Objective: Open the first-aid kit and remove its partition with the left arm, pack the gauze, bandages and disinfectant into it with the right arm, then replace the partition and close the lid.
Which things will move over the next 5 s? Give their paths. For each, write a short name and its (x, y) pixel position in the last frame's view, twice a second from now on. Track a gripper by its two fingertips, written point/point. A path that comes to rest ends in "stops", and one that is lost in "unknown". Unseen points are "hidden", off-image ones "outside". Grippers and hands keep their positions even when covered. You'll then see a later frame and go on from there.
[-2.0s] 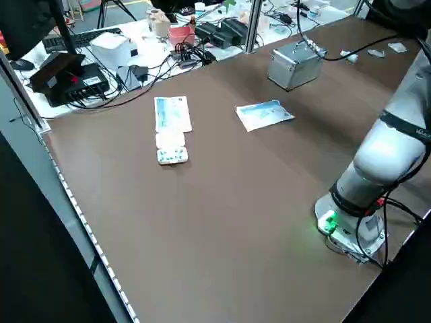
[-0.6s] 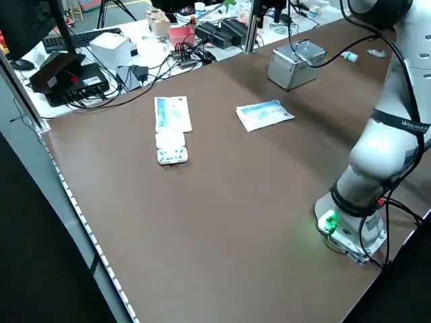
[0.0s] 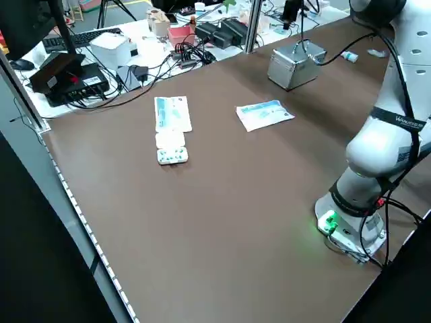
left gripper: (285, 30)/(289, 26) (300, 32)/(303, 28) (303, 35)/(307, 31) (306, 38)/(310, 34) (308, 41)/(313, 37) (307, 43)/(312, 39) (306, 45)/(312, 41) (305, 47)/(311, 43) (305, 47)/(309, 44) stops
right gripper: outside (332, 30)/(342, 29) (328, 34)/(337, 35) (323, 39)/(331, 41) (319, 44)/(326, 46) (319, 46)/(326, 48) stops

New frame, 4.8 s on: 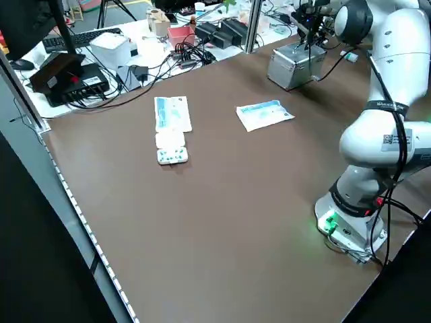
silver first-aid kit lid: (300, 54) (300, 53) (300, 53) (304, 49) (309, 49) (313, 48) (315, 48) (317, 49) (320, 50) (322, 51) (323, 51)
left gripper: (304, 48)/(307, 46) (304, 47)/(307, 46) (305, 46)/(308, 44) (310, 41)/(313, 39) (316, 40)/(319, 39) (320, 41)/(323, 40) (323, 43)/(325, 41) (322, 44)/(326, 43) (311, 45)/(317, 44) (300, 46)/(308, 45) (298, 45)/(307, 43)
right gripper: (319, 48)/(325, 51) (319, 48)/(325, 51) (319, 48)/(325, 51) (319, 48)/(325, 51) (319, 48)/(325, 51) (319, 48)/(325, 51) (319, 48)/(325, 51) (320, 47)/(327, 50) (329, 40)/(336, 43) (338, 34)/(346, 37) (338, 26)/(345, 29)

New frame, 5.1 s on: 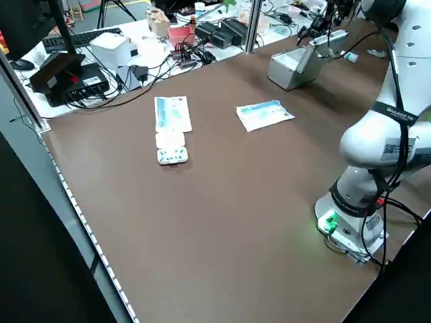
left gripper: (298, 44)/(308, 42) (301, 37)/(316, 33) (304, 31)/(325, 23) (298, 36)/(323, 30) (292, 43)/(321, 39) (291, 51)/(310, 46) (290, 57)/(303, 51) (288, 60)/(302, 54) (289, 65)/(301, 58) (291, 65)/(300, 60) (293, 64)/(298, 61)
right gripper: (337, 24)/(344, 26) (343, 26)/(352, 28) (349, 28)/(359, 30) (350, 35)/(360, 37) (350, 42)/(360, 44) (348, 48)/(358, 52) (346, 53)/(356, 57) (346, 56)/(354, 60) (347, 59)/(352, 56) stops

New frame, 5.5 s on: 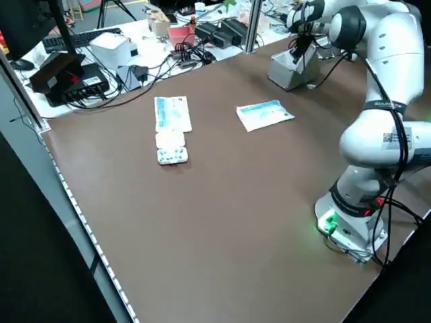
white partition tray: (296, 61) (296, 61) (296, 58) (297, 52) (293, 42) (285, 33) (265, 30) (244, 41) (231, 57) (228, 70) (228, 80)
small white and blue disinfectant bottle: (349, 57) (349, 57) (349, 57) (349, 57) (349, 56) (349, 54) (348, 51) hidden hidden (293, 66) hidden
left gripper: (294, 64)/(297, 62) (294, 64)/(297, 62) (295, 60)/(297, 58) (295, 55)/(298, 53) (292, 44)/(295, 42) (284, 34)/(287, 32) (264, 31)/(267, 30) (242, 42)/(245, 41) (229, 59)/(231, 57) (224, 72)/(227, 70) (224, 80)/(228, 78)
right gripper: (348, 60)/(351, 55) (348, 60)/(351, 55) (348, 60)/(351, 55) (348, 60)/(351, 55) (348, 59)/(351, 54) (347, 57)/(350, 52) (347, 55)/(350, 49) (331, 45)/(334, 40) (308, 50)/(311, 45) (292, 68)/(295, 63) (292, 67)/(298, 62)

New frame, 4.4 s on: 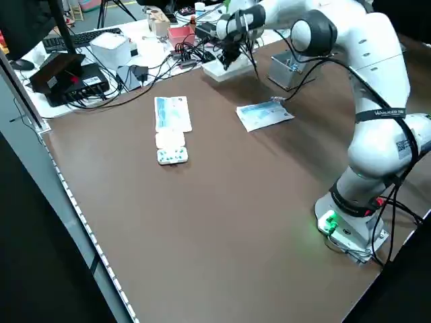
white partition tray: (228, 68) (228, 78) (229, 81) stops
left gripper: (224, 70)/(227, 68) (224, 79)/(228, 77) (222, 65)/(231, 63) (219, 40)/(236, 38) outside outside outside outside outside outside outside
right gripper: (292, 68)/(294, 63) (292, 67)/(297, 62) (302, 55)/(310, 52) (318, 37)/(326, 36) (344, 33)/(353, 33) (365, 37)/(375, 37) (368, 44)/(376, 43) (371, 52)/(377, 49) (372, 53)/(376, 51) (372, 54)/(375, 52) (366, 52)/(369, 50)

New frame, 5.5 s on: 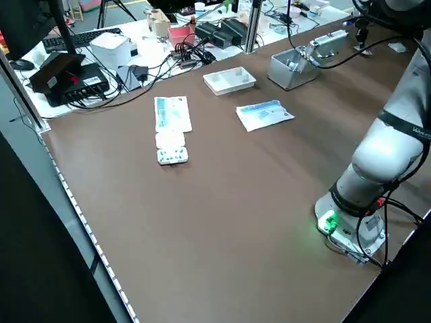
small white bandage packet: (363, 50) (341, 46) (319, 42) (302, 42) (298, 52) (296, 57) hidden hidden hidden hidden hidden
right gripper: (360, 50)/(363, 48) (340, 45)/(342, 43) (319, 40)/(322, 38) (303, 39)/(306, 38) (298, 49)/(301, 48) (296, 54)/(298, 53) outside outside outside outside outside

